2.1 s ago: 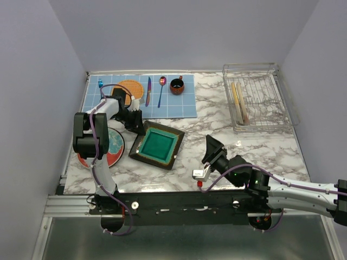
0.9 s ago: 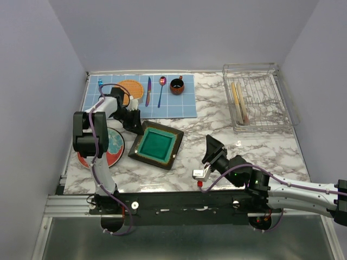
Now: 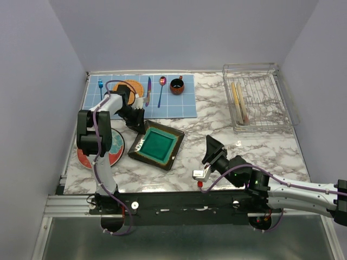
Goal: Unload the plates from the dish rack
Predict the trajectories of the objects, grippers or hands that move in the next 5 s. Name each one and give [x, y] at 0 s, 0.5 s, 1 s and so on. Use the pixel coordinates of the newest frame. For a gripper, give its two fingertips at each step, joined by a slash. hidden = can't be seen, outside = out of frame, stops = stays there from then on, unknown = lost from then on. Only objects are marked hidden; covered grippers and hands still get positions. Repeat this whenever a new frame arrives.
robot's left gripper: [143, 133]/[144, 133] [143, 133]/[144, 133] [143, 133]/[144, 133] [143, 133]/[144, 133] [143, 133]/[144, 133] [141, 133]/[145, 133] [136, 130]/[142, 131] [132, 129]/[138, 130] [134, 128]/[140, 129] [138, 129]/[143, 130] [141, 129]/[144, 131]
robot's right gripper: [207, 141]/[206, 136] [207, 141]/[206, 136] [208, 141]/[207, 136] [208, 141]/[207, 136] [208, 141]/[207, 136] [208, 141]/[207, 136] [208, 141]/[207, 137] [205, 132]/[206, 126] [206, 134]/[206, 128] stops

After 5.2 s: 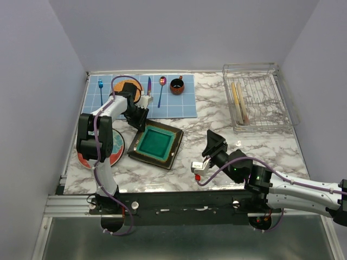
robot's left gripper: [141, 129]/[144, 131] [141, 130]/[144, 131] [141, 130]/[144, 131] [141, 130]/[146, 131] [139, 126]/[147, 129] [138, 120]/[146, 124] [142, 112]/[150, 116] [144, 104]/[156, 110] [141, 112]/[153, 118] [138, 113]/[150, 119] [132, 109]/[145, 114]
robot's right gripper: [207, 137]/[207, 131] [207, 137]/[207, 132] [207, 137]/[207, 132] [207, 137]/[206, 131] [206, 130]/[207, 124] [210, 109]/[215, 100] [223, 86]/[238, 75] [228, 92]/[239, 87] [205, 114]/[214, 108] [190, 135]/[198, 127] [187, 136]/[195, 129]

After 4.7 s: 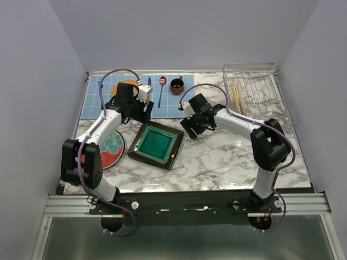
green square plate with dark rim: [156, 144] [155, 144] [155, 144] [154, 145] [152, 145] [151, 146] [151, 147] [149, 147] [146, 147] stops
cream square plate with dark edge: [156, 145] [156, 145] [156, 145] [154, 145] [153, 146] [152, 147] [151, 147] [149, 148] [146, 148] stops
robot's left gripper: [137, 112]/[149, 118] [131, 107]/[143, 113] [130, 107]/[143, 112] [129, 107]/[142, 113] [128, 107]/[141, 113] [128, 107]/[141, 113] [128, 106]/[141, 112] [127, 105]/[141, 111] [127, 105]/[141, 111] [131, 101]/[144, 106] [140, 103]/[152, 109]
robot's right gripper: [190, 137]/[198, 130] [186, 135]/[193, 128] [185, 136]/[192, 128] [183, 133]/[191, 126] [178, 132]/[185, 125] [174, 137]/[181, 129] [174, 145]/[182, 138] [171, 152]/[178, 144] [173, 151]/[180, 143] [191, 118]/[199, 110] [223, 83]/[234, 76]

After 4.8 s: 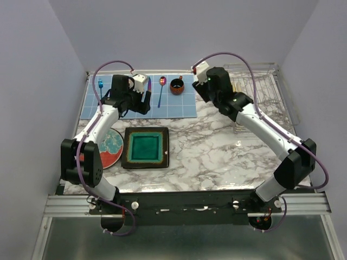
cream and pink round plate: [242, 103] [242, 103] [242, 103] [242, 103] [243, 103] [244, 101] [248, 93] [254, 89] [242, 89] [229, 99] [209, 114]
robot's left gripper: [137, 103]/[150, 108] [142, 107]/[154, 113] [142, 104]/[156, 111] [141, 104]/[155, 111] [141, 104]/[155, 111] [140, 103]/[155, 110] [140, 104]/[154, 111] [141, 104]/[155, 111] [153, 87]/[164, 94] [159, 86]/[166, 92] [168, 102]/[173, 106]
robot's right gripper: [205, 91]/[215, 82] [243, 84]/[255, 79] [239, 101]/[252, 96] [239, 103]/[250, 99] [239, 104]/[242, 103] [242, 103]/[243, 103] [246, 92]/[247, 91] [254, 86]/[255, 85] [244, 93]/[245, 91] [226, 119]/[226, 118] [214, 127]/[213, 126]

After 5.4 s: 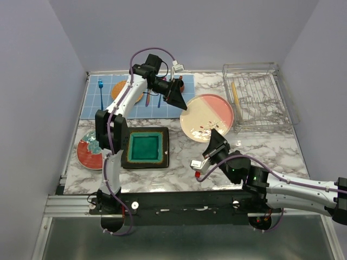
cream and pink round plate: [207, 118] [205, 121] [205, 121] [206, 123] [204, 127] [205, 132] [202, 132] [200, 133] [198, 133] [198, 135] [198, 136]
robot's left gripper: [184, 106]/[187, 108] [192, 107]/[194, 109] [195, 113]/[196, 114] [197, 114]/[197, 114] [194, 120]/[194, 120] [194, 121]/[194, 121] [191, 122]/[191, 122] [190, 124]/[190, 124] [189, 123]/[189, 123] [189, 125]/[189, 124] [189, 127]/[189, 127]
robot's right gripper: [212, 130]/[212, 130] [211, 133]/[210, 133] [210, 133]/[210, 133] [211, 136]/[211, 135] [210, 139]/[210, 139] [212, 146]/[211, 142] [210, 149]/[208, 144] [212, 152]/[209, 146] [214, 153]/[211, 146] [217, 152]/[215, 144] [217, 148]/[216, 140]

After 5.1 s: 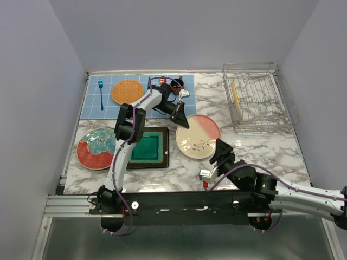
cream and pink round plate: [198, 136] [200, 140] [200, 142] [199, 144] [199, 145] [199, 145] [198, 146] [198, 145] stops
robot's left gripper: [189, 127]/[189, 127] [191, 131]/[192, 131] [191, 132]/[191, 132] [191, 136]/[191, 136] [191, 136]/[192, 136] [191, 136]/[192, 135] [189, 137]/[191, 137] [189, 136]/[192, 135] [184, 132]/[189, 133] [183, 132]/[187, 134] [182, 132]/[187, 136]

